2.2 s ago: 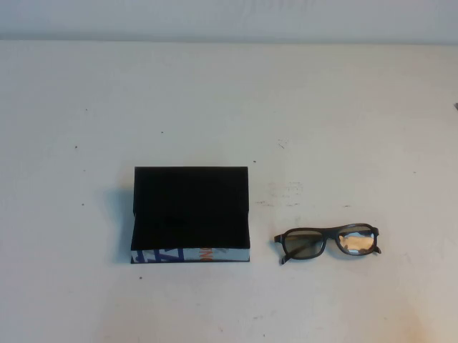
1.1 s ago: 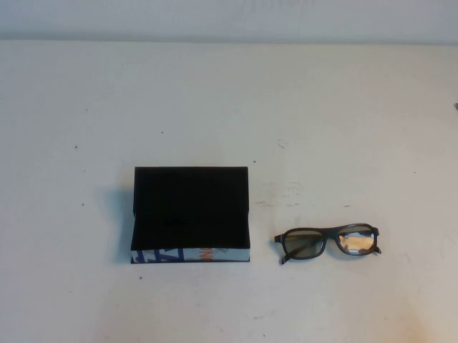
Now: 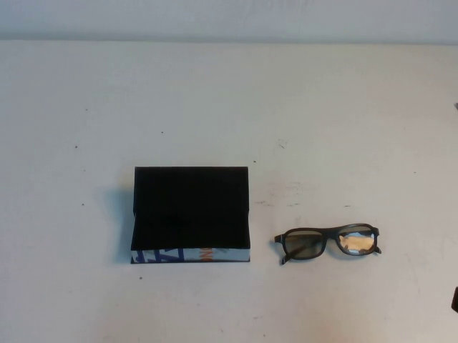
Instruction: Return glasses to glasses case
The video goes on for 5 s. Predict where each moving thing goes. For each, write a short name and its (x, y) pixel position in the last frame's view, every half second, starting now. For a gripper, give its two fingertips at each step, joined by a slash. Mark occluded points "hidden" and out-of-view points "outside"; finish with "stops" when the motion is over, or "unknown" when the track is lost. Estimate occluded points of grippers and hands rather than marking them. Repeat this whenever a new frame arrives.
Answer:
dark-framed glasses: (328, 242) (328, 242) (328, 242) (328, 242) (328, 242) (328, 242) (329, 245) (331, 247) (327, 238) (273, 220) (203, 223)
robot's right gripper: outside (415, 276)/(415, 276) (351, 249)/(351, 231) (333, 250)/(328, 221) (335, 254)/(329, 226) (336, 254)/(329, 226) (332, 255)/(326, 228) (334, 250)/(330, 239) (342, 259)/(341, 256) (262, 206)/(262, 203) (198, 221)/(198, 218)

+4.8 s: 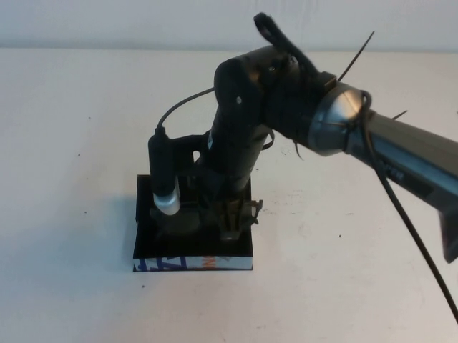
dark-framed glasses: (207, 219) (198, 230) (196, 234) (196, 236) (195, 238) (195, 239) (195, 239) (195, 236) (194, 232) stops
robot's right gripper: (206, 212)/(206, 209) (196, 226)/(196, 223) (185, 229)/(185, 226) (188, 228)/(188, 225) (195, 236)/(195, 234) (192, 238)/(192, 236) (192, 249)/(192, 229) (183, 189)/(188, 168) (191, 149)/(191, 149) (192, 147)/(192, 146) (198, 144)/(198, 144)

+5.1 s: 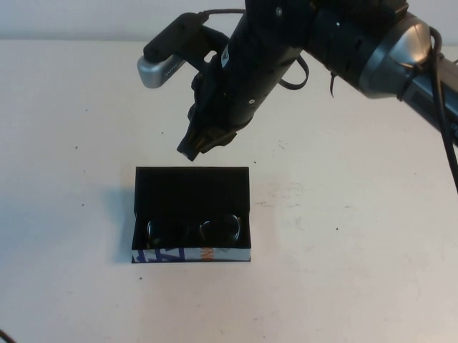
dark-framed glasses: (194, 232) (194, 232) (194, 232) (194, 232) (194, 232) (193, 234) (193, 239) (192, 242) (192, 243) hidden hidden
black glasses case: (191, 215) (191, 215) (191, 215) (191, 215) (191, 215) (192, 217) (193, 221) (194, 223) (190, 234) (188, 243) (187, 245)
robot's left gripper: outside (89, 277)/(89, 277) (144, 264)/(144, 264) (157, 271)/(157, 271) (158, 277)/(158, 277) (161, 264)/(161, 264) stops
robot's right gripper: (200, 145)/(200, 145) (202, 152)/(202, 152) (221, 143)/(221, 143) (211, 149)/(211, 149) (210, 146)/(210, 146) (208, 155)/(208, 155) (212, 173)/(212, 173) (210, 187)/(210, 187) (185, 184)/(185, 183) (185, 235)/(185, 235) (193, 243)/(193, 243)

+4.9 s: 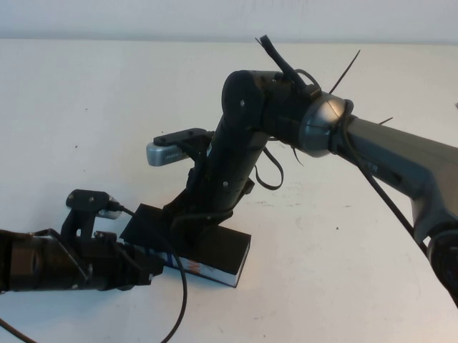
robot's left gripper: (162, 264)/(162, 264) (168, 272)/(168, 272) (175, 262)/(175, 262) (175, 269)/(175, 269) (69, 148)/(69, 148) outside outside stops
robot's right gripper: (192, 241)/(192, 241) (199, 231)/(199, 231) (192, 187)/(192, 187) (192, 177)/(192, 177) (238, 96)/(238, 96) (395, 202)/(395, 202) (403, 247)/(403, 247) (399, 277)/(399, 277) outside outside outside

